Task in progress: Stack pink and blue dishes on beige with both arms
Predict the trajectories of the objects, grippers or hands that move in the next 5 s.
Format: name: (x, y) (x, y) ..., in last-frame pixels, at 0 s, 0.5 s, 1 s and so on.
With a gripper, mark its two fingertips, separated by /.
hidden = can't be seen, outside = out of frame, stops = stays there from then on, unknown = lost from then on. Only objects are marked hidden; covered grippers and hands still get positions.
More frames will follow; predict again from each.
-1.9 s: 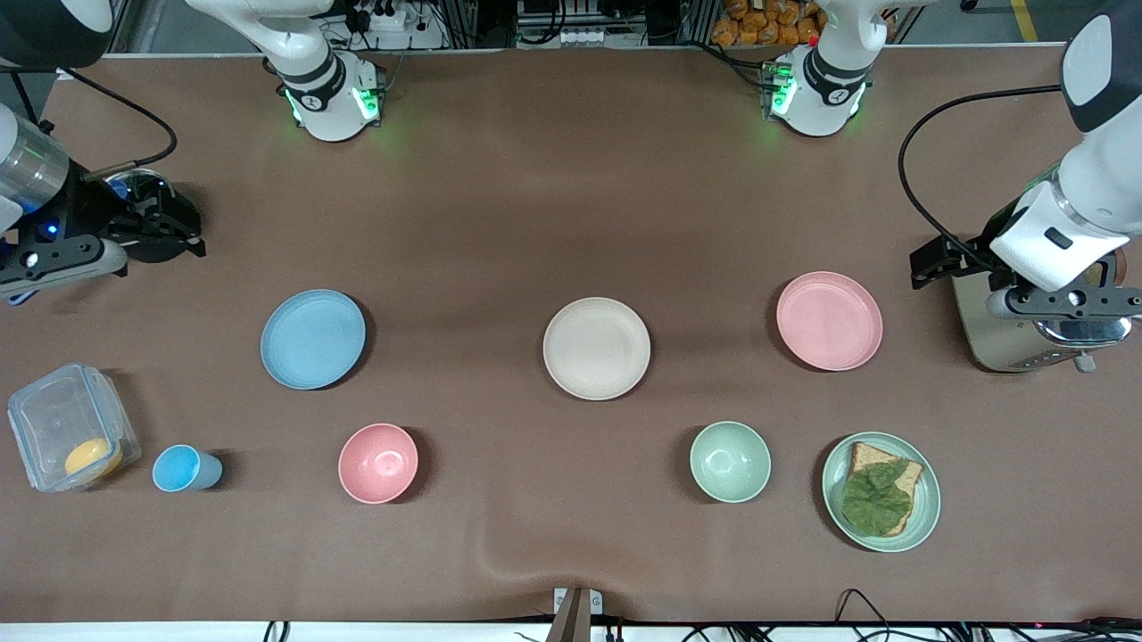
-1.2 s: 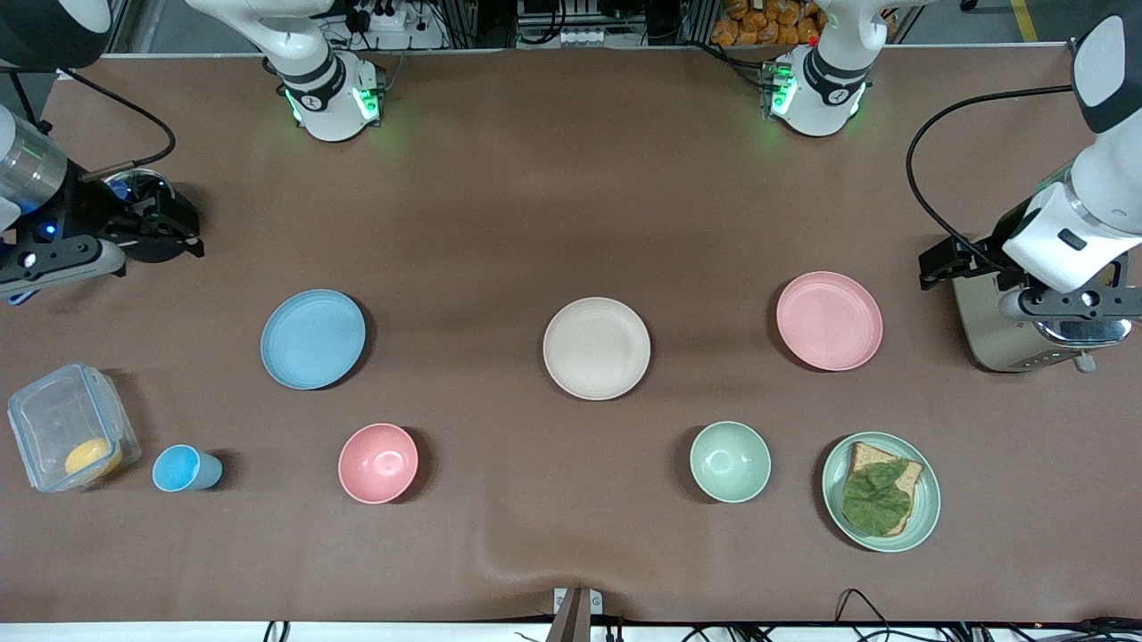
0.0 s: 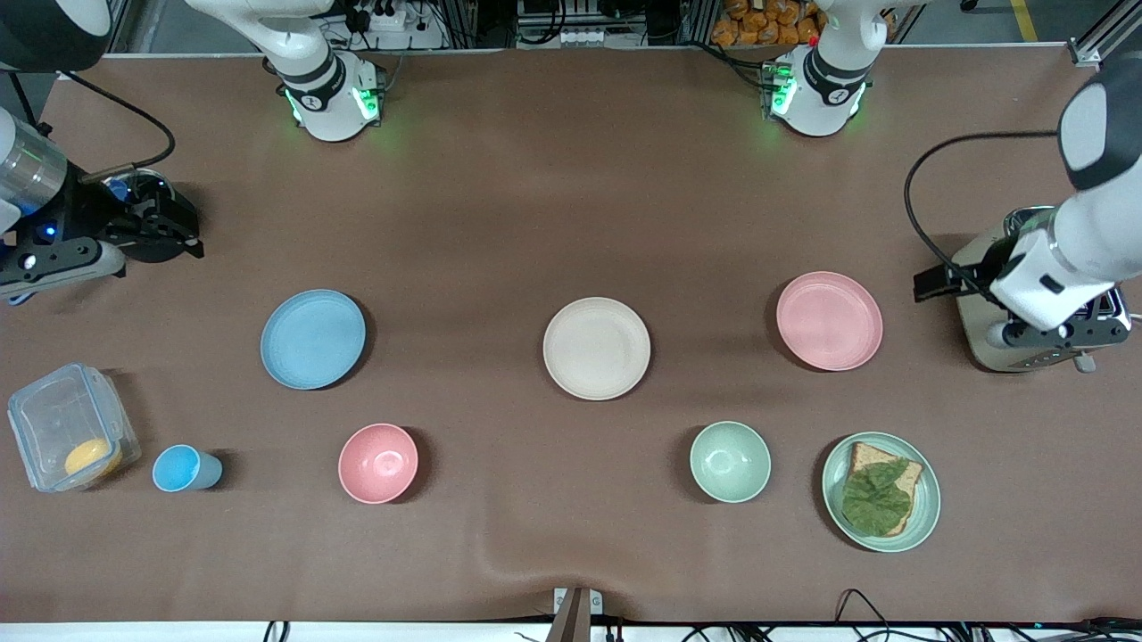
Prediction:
pink plate: (830, 321) (830, 321) (830, 321) (831, 324) (835, 331) (838, 337) (797, 350) (739, 352) (678, 343) (616, 335) (599, 329)
blue plate: (314, 339) (314, 339) (314, 339) (314, 339) (314, 339) (314, 339) (318, 341) (310, 338) (294, 331) (278, 324) (276, 319)
robot's left gripper: (918, 296)/(983, 295) (897, 335)/(949, 329) (888, 328)/(934, 321) (870, 332)/(912, 326) (872, 331)/(895, 327) (883, 331)/(886, 331) (861, 345)/(863, 344) (789, 347)/(791, 347) (714, 331)/(716, 331) (660, 330)/(662, 330) (652, 326)/(654, 326)
robot's right gripper: (129, 264)/(201, 247) (131, 265)/(202, 248) (162, 274)/(225, 259) (205, 314)/(259, 304) (228, 333)/(274, 328) (250, 337)/(284, 336) (264, 338)/(281, 338) (267, 340)/(269, 339) (243, 336)/(245, 336) (217, 327)/(218, 327) (216, 318)/(217, 318)

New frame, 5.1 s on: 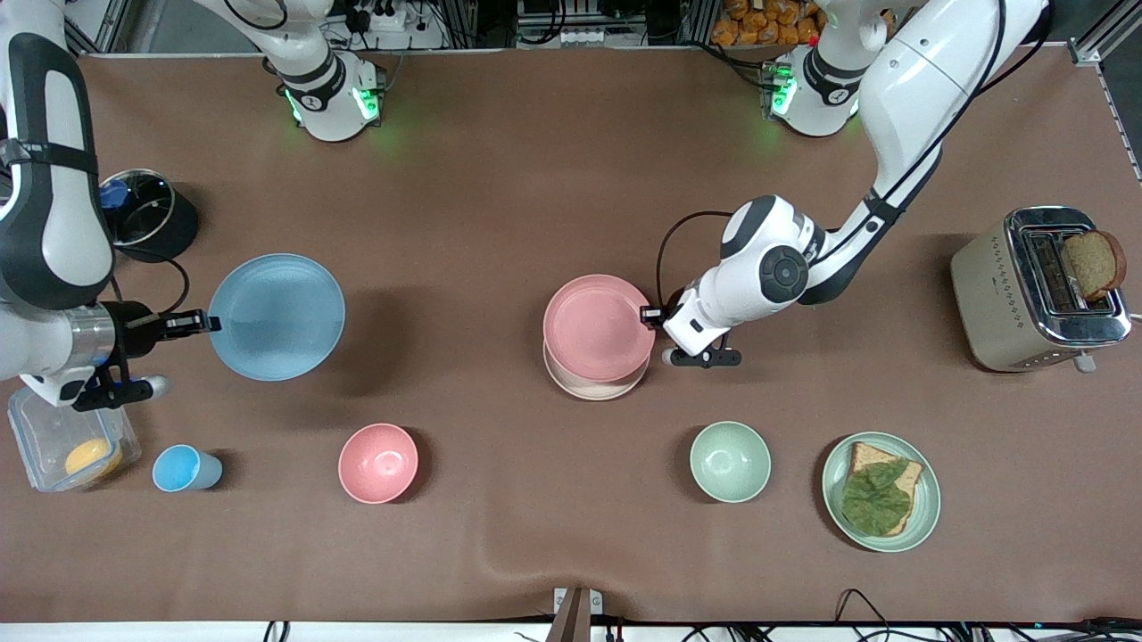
blue plate: (277, 317) (277, 317) (313, 313) (352, 308) (419, 305) (536, 309) (600, 320) (599, 333) (597, 336) stops
robot's left gripper: (649, 324)/(651, 324) (648, 323)/(654, 324) (637, 329)/(674, 330) (681, 344)/(726, 341) (768, 363)/(815, 358) (842, 362)/(891, 358) (871, 357)/(925, 350) (885, 336)/(944, 332) (902, 282)/(967, 279) (926, 255)/(995, 250) (934, 257)/(1004, 252)
robot's right gripper: (216, 318)/(217, 318) (216, 318)/(217, 318) (216, 318)/(217, 317) (244, 318)/(246, 317) (354, 317)/(355, 316) (487, 309)/(489, 309) (550, 325)/(552, 324) (547, 334)/(548, 333) (543, 337)/(544, 337) stops

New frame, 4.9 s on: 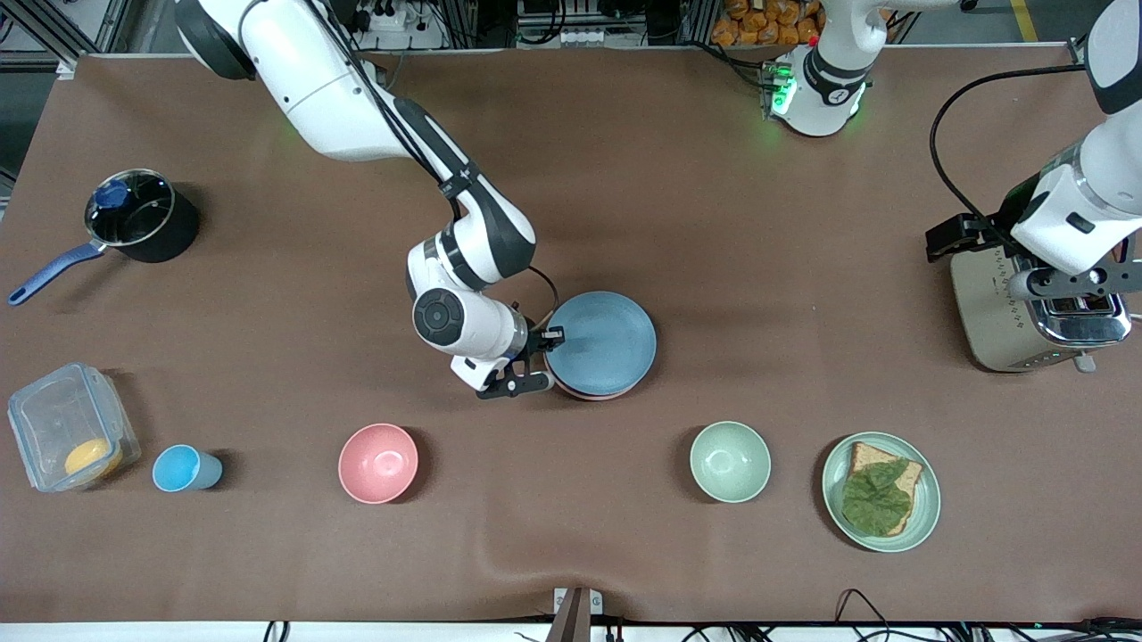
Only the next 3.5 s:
robot's right gripper: (546, 344)/(548, 344) (535, 349)/(554, 345) (486, 356)/(536, 344) (349, 323)/(412, 316) (186, 300)/(256, 295) (117, 270)/(193, 261) (112, 275)/(185, 265) (111, 274)/(182, 266)

